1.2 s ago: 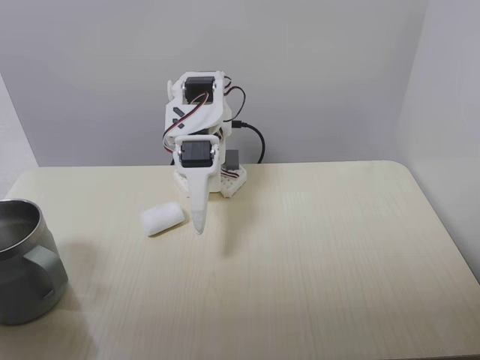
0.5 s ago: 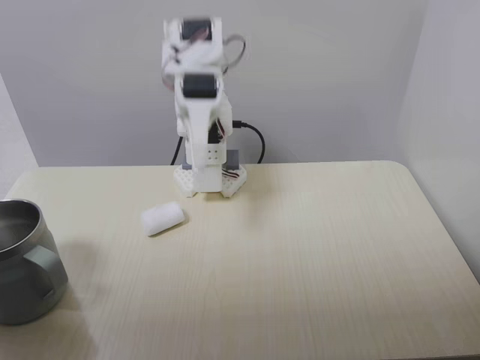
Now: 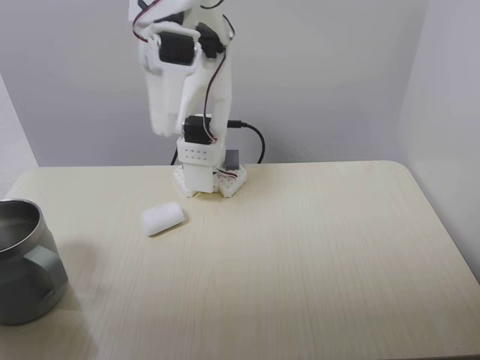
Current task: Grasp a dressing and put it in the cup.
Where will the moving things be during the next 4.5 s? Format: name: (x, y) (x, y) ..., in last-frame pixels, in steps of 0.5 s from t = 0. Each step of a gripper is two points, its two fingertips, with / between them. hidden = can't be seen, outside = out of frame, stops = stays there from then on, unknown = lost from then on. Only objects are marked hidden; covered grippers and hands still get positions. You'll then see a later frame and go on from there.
white gauze roll: (163, 218) (163, 218) (163, 218) (162, 216) (158, 212) (151, 195) (124, 158) (80, 147) (47, 169) (15, 191)
white robot gripper: (168, 136)/(159, 133) (165, 184)/(158, 174) (163, 227)/(158, 209) (163, 233)/(160, 213) (156, 226)/(159, 210) (149, 208)/(153, 192) (122, 171)/(126, 157) (89, 152)/(95, 137) outside outside

